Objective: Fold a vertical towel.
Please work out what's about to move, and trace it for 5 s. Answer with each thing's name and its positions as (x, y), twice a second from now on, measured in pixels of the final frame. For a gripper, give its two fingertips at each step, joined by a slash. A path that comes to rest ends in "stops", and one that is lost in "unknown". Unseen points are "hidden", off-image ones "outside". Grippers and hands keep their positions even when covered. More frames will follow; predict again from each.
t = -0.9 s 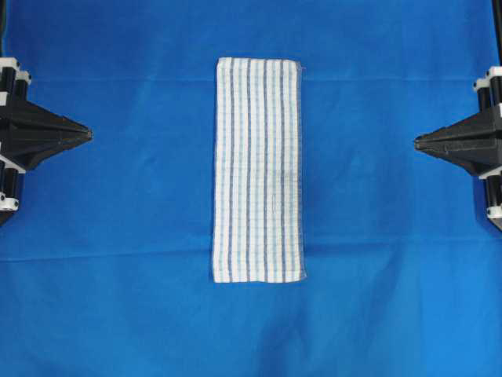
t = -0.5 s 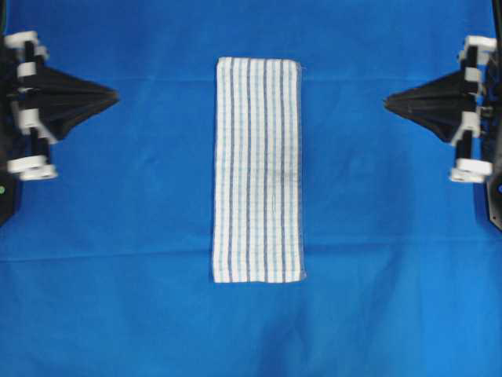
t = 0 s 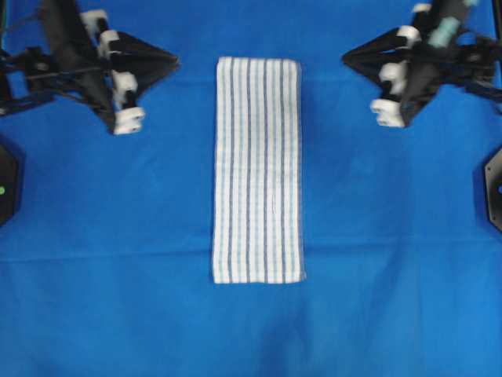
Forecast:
blue-striped white towel: (258, 170) (258, 170) (258, 169) (259, 161) (258, 142) (260, 130) (260, 147) (258, 174) (257, 181) stops
robot's left gripper: (177, 53)/(184, 70) (206, 38)/(226, 77) (217, 49)/(234, 78) (231, 64)/(234, 70) (226, 30)/(230, 36) (231, 24)/(234, 30) (223, 66)/(226, 73) (223, 151)/(224, 159) (222, 190)/(222, 197) (224, 195)/(223, 206) (222, 183)/(218, 224)
robot's right gripper: (335, 72)/(347, 46) (292, 80)/(311, 45) (290, 75)/(307, 47) (293, 71)/(300, 57) (297, 41)/(306, 26) (298, 24)/(308, 8) (306, 64)/(314, 46) (304, 159)/(306, 140) (298, 202)/(300, 184) (296, 207)/(297, 188) (297, 236)/(296, 188)

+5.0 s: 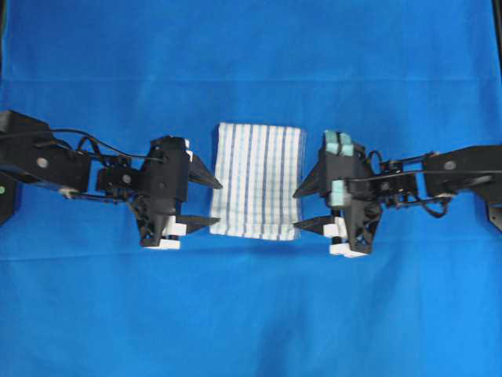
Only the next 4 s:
robot's left gripper: (222, 183)/(218, 224) (189, 169)/(182, 218) (97, 118)/(91, 171) (56, 116)/(54, 165) (60, 119)/(58, 166) stops
robot's right gripper: (297, 236)/(296, 188) (331, 223)/(326, 166) (405, 173)/(403, 111) (436, 170)/(436, 113) (431, 167)/(433, 114) stops

